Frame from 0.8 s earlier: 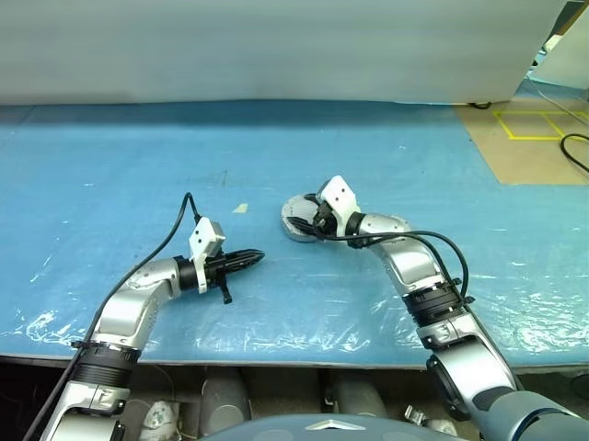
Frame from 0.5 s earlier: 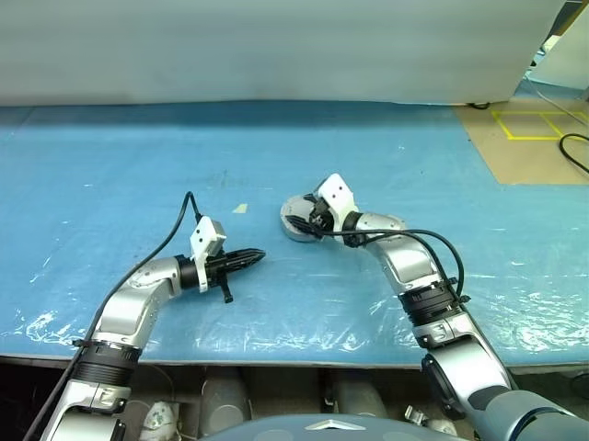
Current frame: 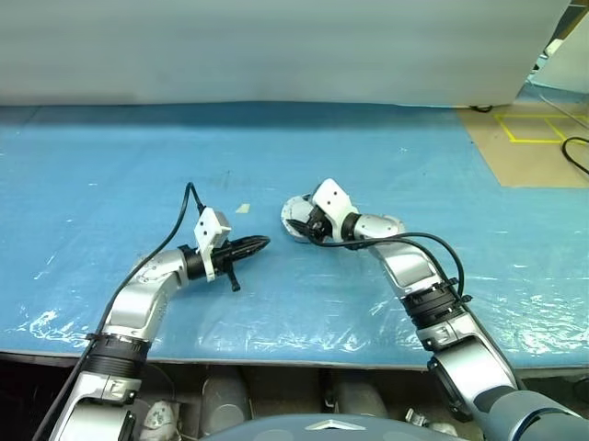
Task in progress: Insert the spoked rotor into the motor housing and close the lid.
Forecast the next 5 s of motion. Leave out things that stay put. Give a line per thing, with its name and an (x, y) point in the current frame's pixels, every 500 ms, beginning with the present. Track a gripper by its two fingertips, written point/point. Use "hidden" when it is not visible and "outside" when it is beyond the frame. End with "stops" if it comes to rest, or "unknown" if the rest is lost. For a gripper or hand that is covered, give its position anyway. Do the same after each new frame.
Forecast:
round silver motor housing: (304, 220) (304, 240) (304, 247) (308, 247) (312, 248) (311, 257) (298, 273) (288, 275) (299, 238) (302, 177) (300, 163)
left gripper: (270, 238)/(270, 241) (285, 228)/(285, 232) (290, 234)/(289, 237) (293, 239)/(292, 243) (297, 240)/(296, 244) (298, 241)/(298, 245) (297, 241)/(297, 244) (289, 223)/(289, 226) (268, 196)/(268, 199) (273, 183)/(273, 187) (271, 170)/(271, 179)
right gripper: (287, 220)/(303, 197) (288, 242)/(300, 216) (287, 249)/(299, 222) (286, 249)/(299, 219) (305, 234)/(324, 213) (310, 239)/(321, 239) (300, 252)/(303, 261) (295, 250)/(299, 258) (312, 216)/(312, 226) (322, 163)/(320, 175) (323, 148)/(320, 162)

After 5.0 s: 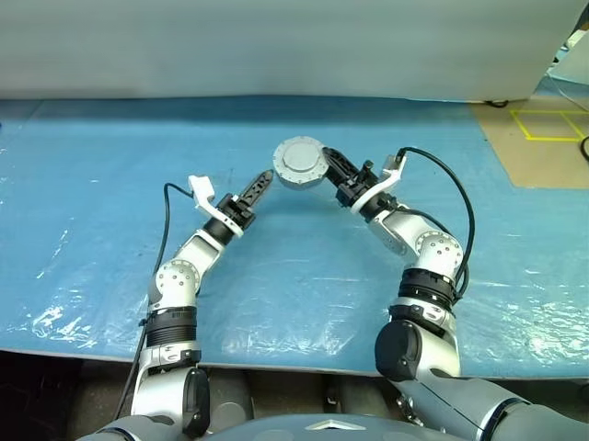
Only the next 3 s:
round silver motor housing: (300, 163) (288, 172) (290, 170) (292, 169) (244, 155) (196, 169) (168, 183)
left gripper: (271, 170)/(271, 179) (288, 166)/(285, 182) (288, 167)/(285, 181) (287, 166)/(285, 180) (236, 149)/(236, 164) (188, 162)/(191, 175) (162, 175)/(166, 186)
right gripper: (323, 148)/(320, 162) (308, 156)/(307, 170) (311, 154)/(310, 168) (309, 146)/(309, 167) (314, 138)/(313, 158) (311, 137)/(310, 157) (305, 139)/(305, 158)

